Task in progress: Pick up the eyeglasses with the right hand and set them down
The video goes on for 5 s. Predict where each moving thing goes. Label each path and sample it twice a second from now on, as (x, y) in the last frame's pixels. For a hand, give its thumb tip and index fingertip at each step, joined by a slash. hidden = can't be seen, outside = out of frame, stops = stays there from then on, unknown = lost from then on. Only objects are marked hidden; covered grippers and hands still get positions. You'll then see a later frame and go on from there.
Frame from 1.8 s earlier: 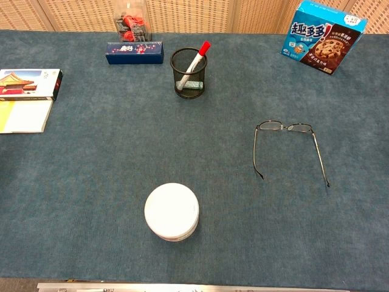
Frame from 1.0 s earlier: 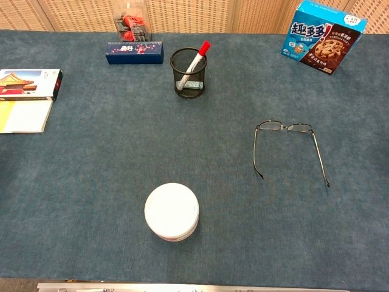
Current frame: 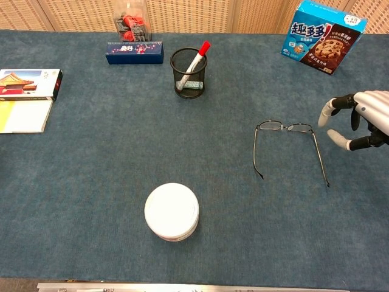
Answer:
thin metal-framed eyeglasses: (289, 144) (289, 144) (289, 144) (290, 142) (292, 138) (288, 121) (273, 100) (281, 103) (279, 101) stops
right five-fingered robot hand: (329, 131)/(320, 125) (314, 145)/(305, 139) (305, 148)/(295, 140) (300, 146)/(291, 138) (295, 141)/(286, 134) (283, 128)/(275, 121) (268, 120)/(260, 112) (269, 122)/(261, 114) (270, 120)/(261, 112) (278, 110)/(269, 102) (287, 91)/(277, 82)

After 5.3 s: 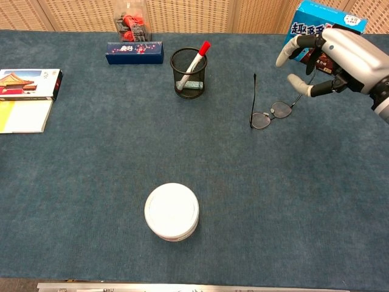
right five-fingered robot hand: (289, 76)/(278, 66) (260, 63)/(250, 50) (240, 68)/(232, 52) (236, 79)/(227, 63) (246, 91)/(239, 76) (254, 95)/(247, 80) (264, 96)/(256, 82) (269, 100)/(261, 86) (269, 105)/(261, 91) (273, 101)/(265, 89) (280, 105)/(271, 95)

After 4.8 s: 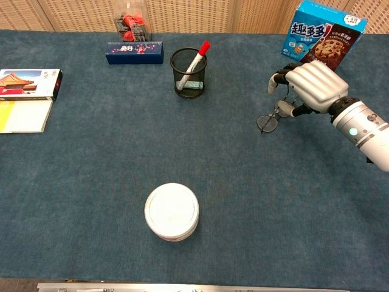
thin metal-framed eyeglasses: (284, 104) (283, 105) (284, 107) (283, 106) (283, 106) (283, 106) (283, 106) (282, 106) (281, 107) (278, 112) (276, 116)
right five-fingered robot hand: (280, 103)/(270, 93) (280, 107)/(271, 98) (280, 113)/(271, 105) (282, 90)/(273, 80) (304, 51)/(294, 40) (332, 42)/(323, 29) (333, 46)/(325, 34) (312, 48)/(305, 37) (302, 55)/(295, 40) (287, 69)/(281, 53) (276, 91)/(268, 77)

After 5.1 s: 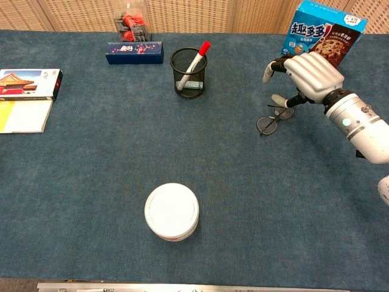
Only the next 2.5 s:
right five-fingered robot hand: (274, 96)/(266, 82) (270, 114)/(262, 100) (270, 116)/(262, 104) (293, 99)/(285, 84) (369, 88)/(364, 68) outside

